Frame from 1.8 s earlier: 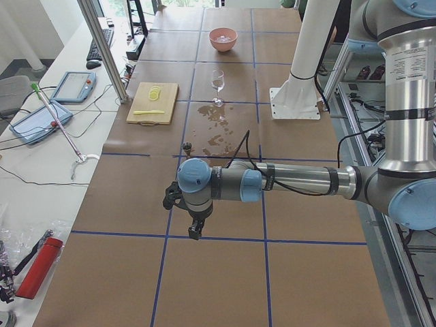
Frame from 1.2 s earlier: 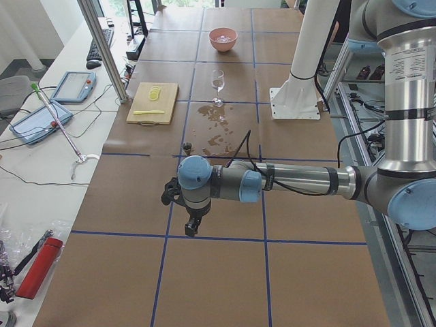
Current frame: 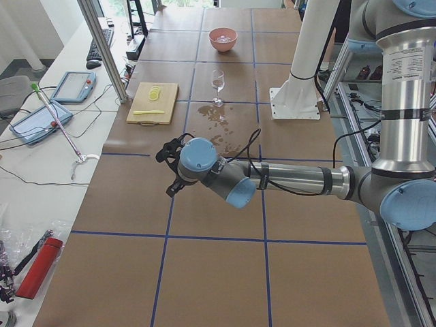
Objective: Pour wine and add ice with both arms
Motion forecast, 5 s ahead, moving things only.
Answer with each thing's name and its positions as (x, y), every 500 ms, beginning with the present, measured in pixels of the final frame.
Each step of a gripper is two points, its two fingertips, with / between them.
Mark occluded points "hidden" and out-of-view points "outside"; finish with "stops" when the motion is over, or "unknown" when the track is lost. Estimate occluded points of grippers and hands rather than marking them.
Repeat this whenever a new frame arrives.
robot's left gripper: (175, 189)/(192, 172) (166, 154)/(183, 139) (173, 127)/(182, 112) (177, 125)/(183, 110) (174, 139)/(178, 123) (179, 148)/(182, 133) (184, 152)/(187, 138) (186, 158)/(189, 144) (187, 161)/(190, 147) (187, 161)/(189, 149) (186, 158)/(188, 151)

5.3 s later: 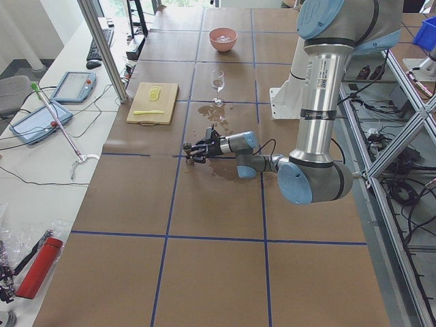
steel jigger: (187, 152) (187, 150) (187, 149) (188, 137) (190, 122) (196, 106) (204, 91) (210, 86) (217, 81) stops
robot's left gripper: (186, 157)/(188, 151) (186, 156)/(187, 152) (186, 154)/(187, 151) (187, 142)/(188, 139) (188, 126)/(189, 123) (193, 108)/(195, 106) (201, 93)/(203, 92) (211, 87)/(215, 86) (215, 84)/(218, 83) (212, 84)/(216, 84) (211, 81)/(214, 82)

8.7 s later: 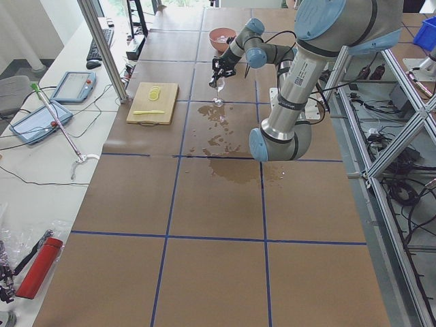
steel jigger: (215, 78) (215, 76) (215, 75) (215, 73) (216, 70) (216, 72) (211, 88) (207, 104) (206, 120) (205, 136) (206, 148)
robot's left gripper: (213, 78)/(216, 80) (213, 77)/(217, 79) (212, 76)/(215, 79) (212, 74)/(215, 76) (212, 69)/(215, 71) (213, 71)/(216, 72) (211, 84)/(214, 83) (207, 107)/(210, 105) (198, 130)/(200, 127) (199, 147)/(200, 143) (206, 155)/(207, 152)

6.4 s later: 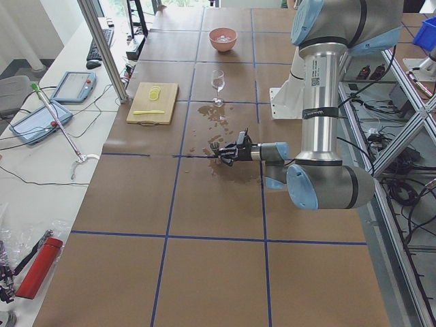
robot's left gripper: (214, 156)/(215, 153) (215, 155)/(216, 152) (215, 156)/(216, 153) (215, 157)/(216, 154) (215, 158)/(216, 155) (215, 160)/(217, 152) (215, 160)/(219, 147) (214, 146)/(220, 132) (206, 135)/(214, 122) (177, 138)/(188, 130) (153, 157)/(167, 147)

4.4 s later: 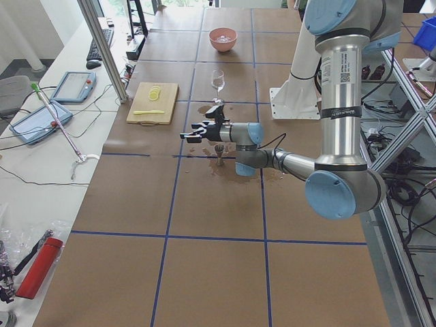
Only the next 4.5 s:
robot's left gripper: (181, 136)/(191, 127) (157, 155)/(170, 145) (131, 183)/(149, 173) (168, 227)/(178, 205) (195, 238)/(200, 213) stops
robot's right gripper: (211, 7)/(209, 2) (211, 7)/(210, 2) (212, 7)/(210, 2) (212, 7)/(211, 2) (212, 6)/(212, 2) (217, 21)/(217, 16) (224, 31)/(223, 26) (224, 37)/(224, 33) (223, 41)/(222, 36) (223, 41)/(222, 38)

